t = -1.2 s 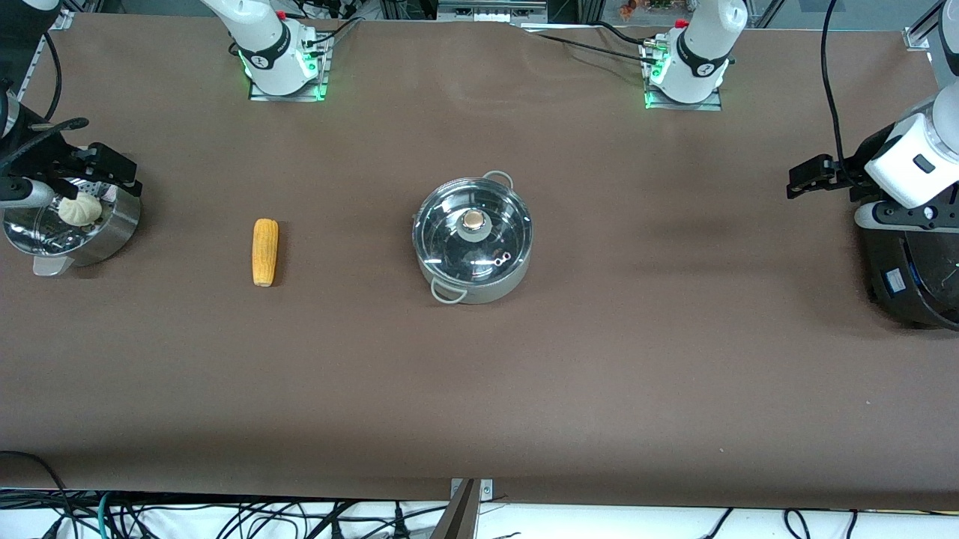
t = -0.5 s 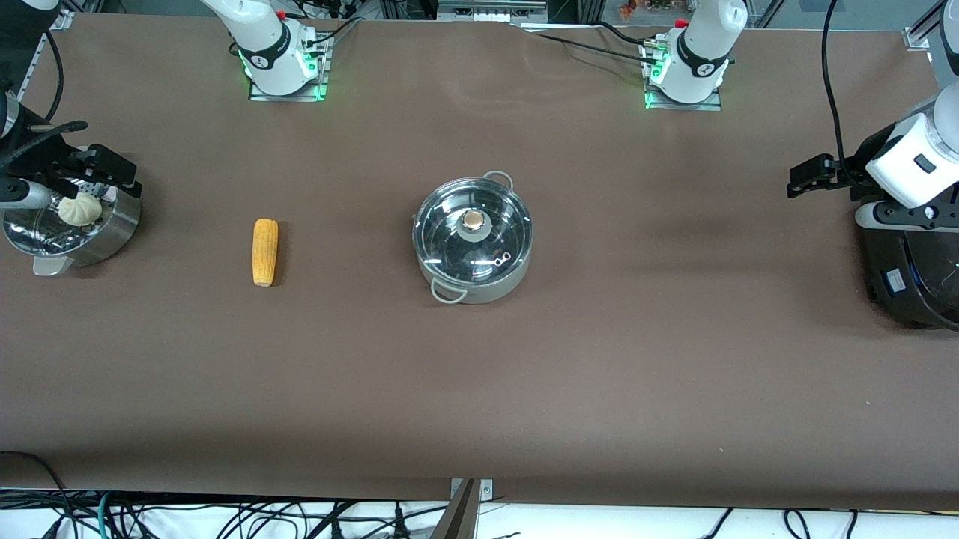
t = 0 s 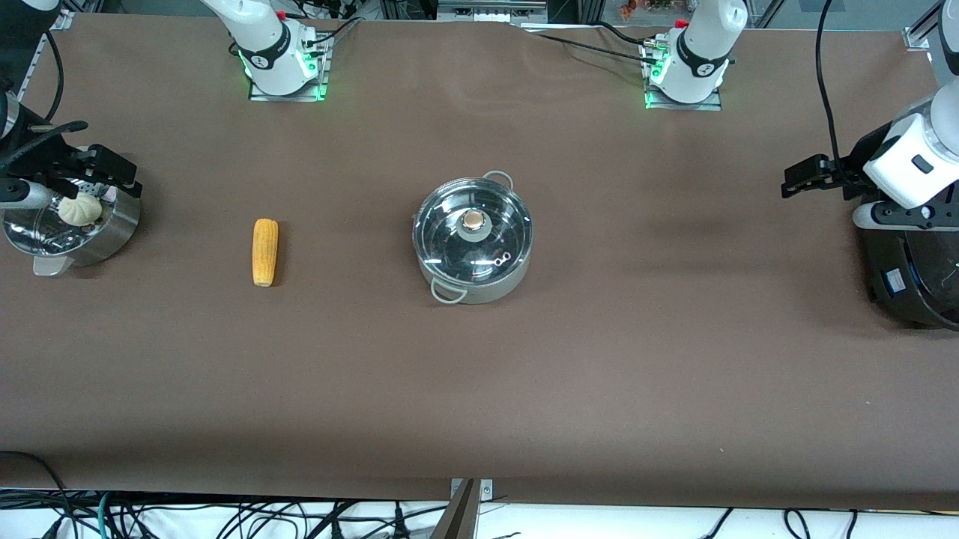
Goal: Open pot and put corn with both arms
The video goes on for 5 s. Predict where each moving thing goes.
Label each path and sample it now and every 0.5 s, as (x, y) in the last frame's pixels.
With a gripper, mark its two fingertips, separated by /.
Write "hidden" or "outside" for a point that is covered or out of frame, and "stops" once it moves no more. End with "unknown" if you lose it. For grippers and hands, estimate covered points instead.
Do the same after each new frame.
yellow corn cob: (265, 252) (265, 252) (265, 252) (265, 252) (265, 252) (265, 252) (258, 253) (269, 247) (298, 235) (407, 220) (470, 228)
glass pot lid with knob: (472, 229) (472, 229) (472, 229) (472, 229) (472, 229) (472, 229) (472, 229) (494, 231) (538, 235) (669, 257) (698, 261)
robot's left gripper: (784, 192)/(841, 194) (654, 191)/(709, 190) (507, 208)/(556, 204) (450, 207)/(495, 203) (447, 214)/(491, 210) (449, 221)/(491, 217) (459, 223)/(482, 221) (461, 223)/(484, 221) (525, 223)/(551, 222) (678, 253)/(702, 257) (690, 252)/(711, 255)
robot's right gripper: (78, 194)/(137, 193) (80, 193)/(138, 192) (84, 193)/(142, 192) (180, 235)/(227, 232) (226, 247)/(266, 246) (246, 253)/(276, 252) (252, 256)/(266, 255) (235, 252)/(249, 250) (292, 238)/(304, 236) (407, 216)/(418, 214) (472, 227)/(483, 226)

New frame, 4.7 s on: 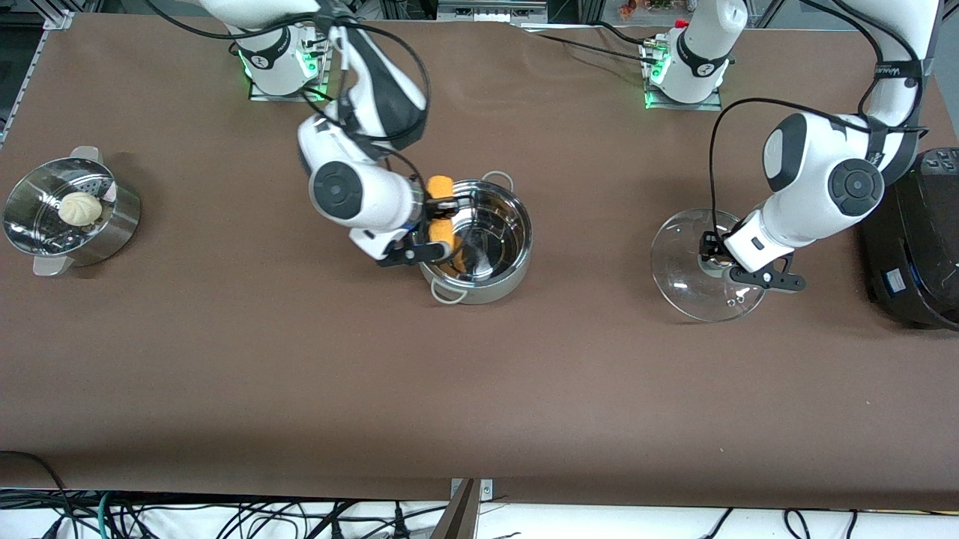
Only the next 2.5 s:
yellow corn cob: (441, 217) (483, 234) (496, 244) stops
robot's left gripper: (702, 257)/(725, 260) (687, 251)/(707, 254) (693, 247)/(727, 252) (764, 207)/(814, 214) (809, 185)/(869, 190) (814, 189)/(876, 194)
robot's right gripper: (432, 218)/(444, 216) (478, 236)/(489, 235) (478, 245)/(506, 241) (364, 255)/(412, 253) (202, 256)/(256, 254) (102, 215)/(158, 217)

